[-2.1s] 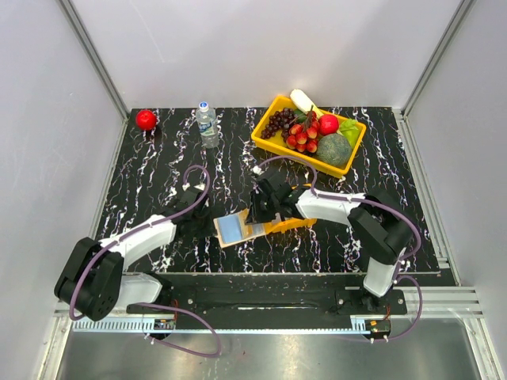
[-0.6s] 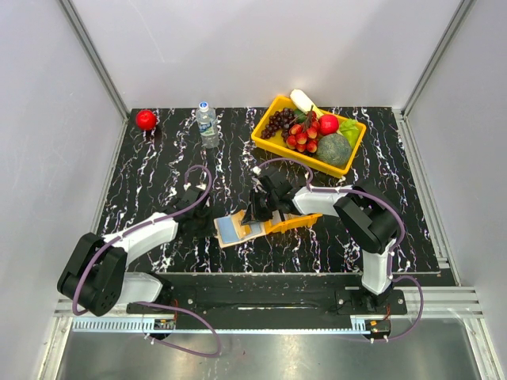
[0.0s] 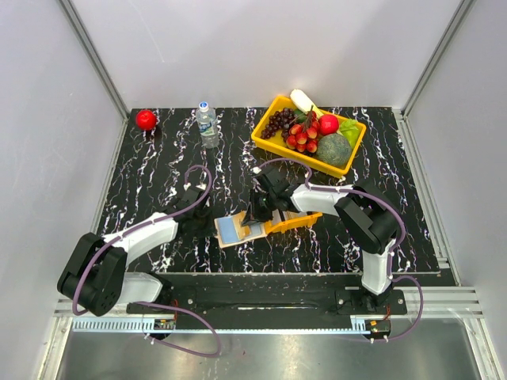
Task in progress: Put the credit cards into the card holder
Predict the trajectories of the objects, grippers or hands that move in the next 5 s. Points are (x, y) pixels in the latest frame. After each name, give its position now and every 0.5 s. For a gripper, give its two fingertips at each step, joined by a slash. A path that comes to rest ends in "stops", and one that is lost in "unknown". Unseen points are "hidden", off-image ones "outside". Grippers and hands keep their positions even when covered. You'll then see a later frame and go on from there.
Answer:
gold credit card: (242, 225) (242, 225) (241, 225) (240, 224) (242, 227) (243, 228) (240, 228) (237, 230) (233, 232) stops
robot's right gripper: (244, 225)/(244, 225) (243, 224)/(243, 224) (243, 226)/(243, 226) (240, 224)/(240, 224) (243, 229)/(245, 229) (245, 229)/(248, 229) (243, 228)/(243, 228) (243, 230)/(245, 230) (238, 232)/(242, 232) (233, 239)/(237, 239) (237, 230)/(237, 230)

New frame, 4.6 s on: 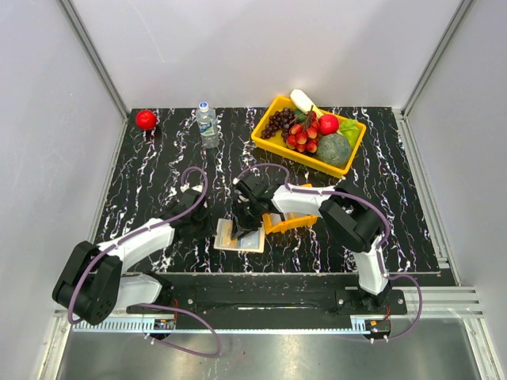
robot's right gripper: (233, 238)/(237, 237) (236, 230)/(238, 230) (233, 234)/(238, 233) (239, 233)/(239, 233) (232, 232)/(236, 231) (235, 234)/(239, 234) (237, 235)/(237, 235) (233, 227)/(236, 227) (237, 227)/(243, 227) (234, 223)/(240, 224) (232, 223)/(238, 224)

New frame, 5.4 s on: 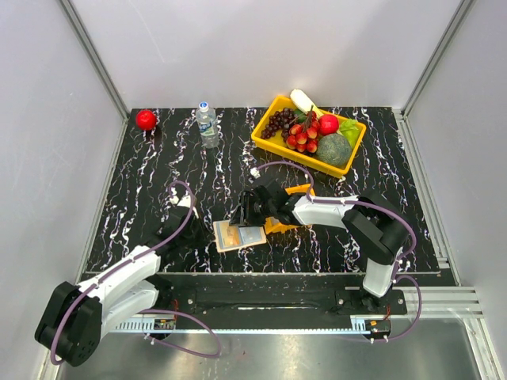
beige card holder: (239, 234) (239, 234) (239, 234) (239, 234) (239, 234) (239, 234) (239, 234) (239, 234) (236, 233) (231, 231) (227, 225)
robot's left gripper: (213, 237)/(213, 237) (213, 237)/(213, 237) (213, 237)/(213, 237) (213, 237)/(213, 237) (213, 237)/(213, 237) (213, 237)/(213, 237) (213, 237)/(213, 237) (213, 237)/(213, 237) (209, 237)/(209, 237) (206, 235)/(206, 235) (210, 225)/(210, 225)
robot's right gripper: (231, 224)/(238, 225) (229, 224)/(236, 225) (230, 230)/(235, 231) (230, 232)/(230, 232) (244, 222)/(247, 222) (244, 224)/(246, 224) (232, 234)/(232, 234) (241, 225)/(247, 224) (254, 227)/(263, 226) (252, 229)/(262, 228) (241, 232)/(250, 232)

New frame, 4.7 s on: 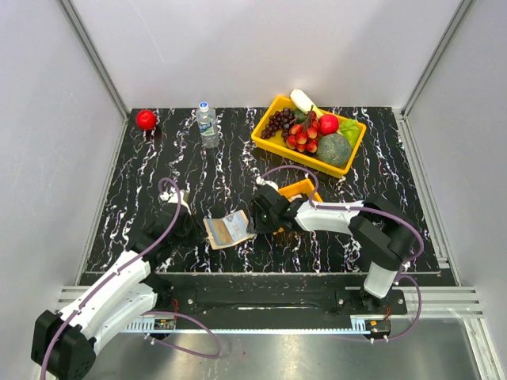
beige card holder: (229, 230) (228, 224) (231, 224) (233, 223) (232, 224) (232, 222) (232, 221) (231, 221) (230, 221) (236, 217) (241, 217)
robot's left gripper: (206, 233)/(206, 233) (215, 223)/(215, 223) (224, 215)/(225, 214) (234, 209)/(238, 208) (234, 213)/(247, 208) (214, 211)/(233, 206) (212, 228)/(228, 223) (219, 224)/(226, 222) (219, 223)/(223, 221) (213, 227)/(226, 223) (196, 224)/(211, 217)
robot's right gripper: (249, 230)/(258, 229) (239, 233)/(248, 233) (240, 234)/(248, 233) (243, 236)/(252, 235) (248, 231)/(259, 231) (243, 235)/(254, 236) (239, 228)/(251, 230) (236, 227)/(244, 229) (237, 230)/(240, 231) (242, 227)/(243, 228) (251, 221)/(251, 221)

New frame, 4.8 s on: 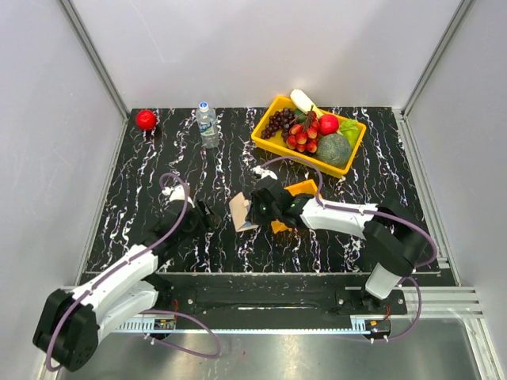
beige card holder: (243, 213) (239, 221) (236, 229) (237, 230) (236, 231) (232, 232) (227, 233) (223, 232) (227, 234) (234, 235) (238, 234)
robot's left gripper: (203, 224)/(218, 218) (191, 226)/(207, 219) (186, 234)/(201, 225) (192, 230)/(207, 221) (201, 234)/(215, 228) (207, 240)/(213, 237) (208, 239)/(211, 238) (212, 237)/(213, 236) (215, 236)/(219, 234) (223, 238)/(227, 236) (216, 239)/(225, 235)
robot's right gripper: (248, 219)/(248, 219) (237, 231)/(237, 231) (224, 255)/(234, 247) (253, 230)/(266, 227) (256, 230)/(269, 229) (252, 228)/(255, 228) (251, 233)/(251, 233) (238, 228)/(239, 228) (226, 238)/(231, 238) (225, 238)/(231, 237) (229, 240)/(235, 240)

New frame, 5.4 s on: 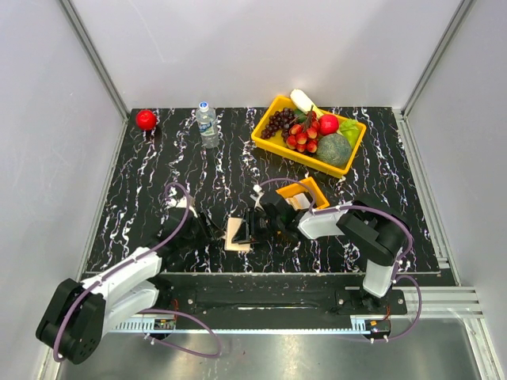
beige card holder: (238, 234) (241, 232) (244, 230) (247, 231) (250, 232) (252, 232) stops
robot's left gripper: (213, 237)/(223, 232) (218, 231)/(227, 228) (223, 228)/(232, 226) (237, 241)/(241, 241) (233, 237)/(242, 238) (237, 238)/(248, 241) (240, 237)/(249, 240) (247, 240)/(250, 241) (253, 244)/(253, 244) (257, 251)/(257, 251) (245, 240)/(258, 247)
robot's right gripper: (233, 240)/(238, 241) (241, 235)/(247, 235) (247, 229)/(254, 228) (246, 223)/(253, 221) (248, 222)/(256, 219) (252, 226)/(260, 224) (251, 228)/(259, 226) (249, 229)/(257, 227) (247, 227)/(255, 226) stops

